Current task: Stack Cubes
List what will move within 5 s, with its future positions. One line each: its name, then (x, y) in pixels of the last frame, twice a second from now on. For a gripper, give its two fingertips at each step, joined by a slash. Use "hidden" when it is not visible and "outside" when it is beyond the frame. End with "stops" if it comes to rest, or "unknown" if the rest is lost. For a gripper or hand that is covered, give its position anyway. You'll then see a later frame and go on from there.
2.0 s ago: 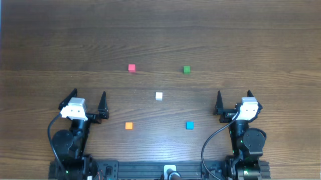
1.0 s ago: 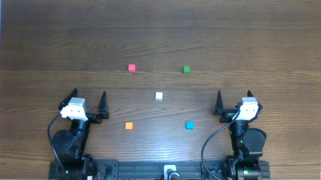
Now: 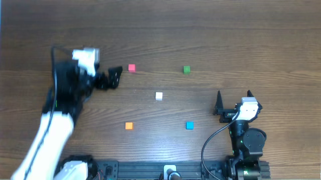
robot's left gripper: (99, 65)/(121, 69) (123, 57)/(145, 59) (120, 65)/(141, 67) (122, 68)/(139, 68) (125, 69)/(137, 69) (131, 69)/(137, 69) (130, 73)/(135, 73) (162, 83)/(168, 83) (160, 93)/(165, 93) (159, 93)/(164, 93) (157, 95)/(162, 95)

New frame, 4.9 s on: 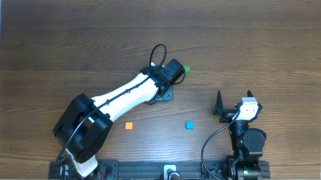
robot's left gripper: (156, 95)/(162, 95) (157, 94)/(162, 94) (157, 94)/(162, 94) (157, 94)/(162, 93) (157, 94)/(162, 93) (155, 94)/(164, 94) (147, 87)/(169, 85) (121, 116)/(141, 113) (120, 124)/(138, 122) (122, 126)/(138, 124) (126, 127)/(134, 126)

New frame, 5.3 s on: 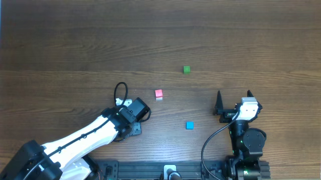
robot's left gripper: (127, 128)/(132, 127) (135, 108)/(141, 107) (152, 89)/(158, 89) (155, 93)/(160, 92) (156, 93)/(162, 92) (156, 94)/(162, 94) (157, 94)/(162, 93) (157, 94)/(162, 93) (151, 95)/(168, 93) (132, 61)/(156, 53) (68, 50)/(93, 46)

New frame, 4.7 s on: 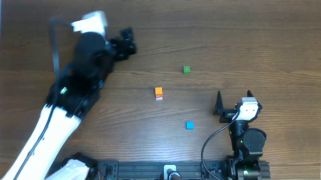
robot's left gripper: (106, 36)/(130, 28) (57, 72)/(83, 68) (69, 89)/(94, 88) (72, 91)/(98, 91) stops
robot's right gripper: (220, 92)/(247, 91) (220, 92)/(247, 91) (220, 92)/(247, 91) (220, 92)/(247, 91) (220, 92)/(247, 91) (215, 90)/(242, 86) (214, 63)/(246, 52) (173, 53)/(198, 49) (171, 66)/(193, 68) (175, 69)/(197, 70) (177, 68)/(198, 67)

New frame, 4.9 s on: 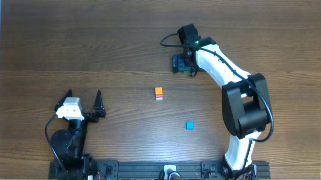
robot's right gripper: (178, 68)/(199, 67) (179, 70)/(196, 70) (181, 72)/(191, 72) (183, 71)/(187, 71) (181, 66)/(185, 66) (154, 86)/(159, 85) (153, 91)/(157, 91) (156, 90)/(160, 89) stops

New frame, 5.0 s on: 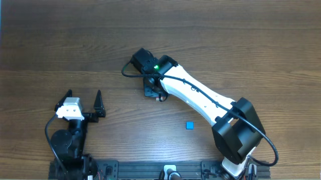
robot's right gripper: (157, 91)/(161, 90) (156, 90)/(160, 90) (157, 90)/(161, 90) (148, 91)/(170, 89) (152, 89)/(178, 86) (178, 121)/(203, 120) (177, 127)/(200, 127) (179, 125)/(201, 125) (182, 124)/(196, 123) (187, 123)/(192, 123) (185, 112)/(189, 112)

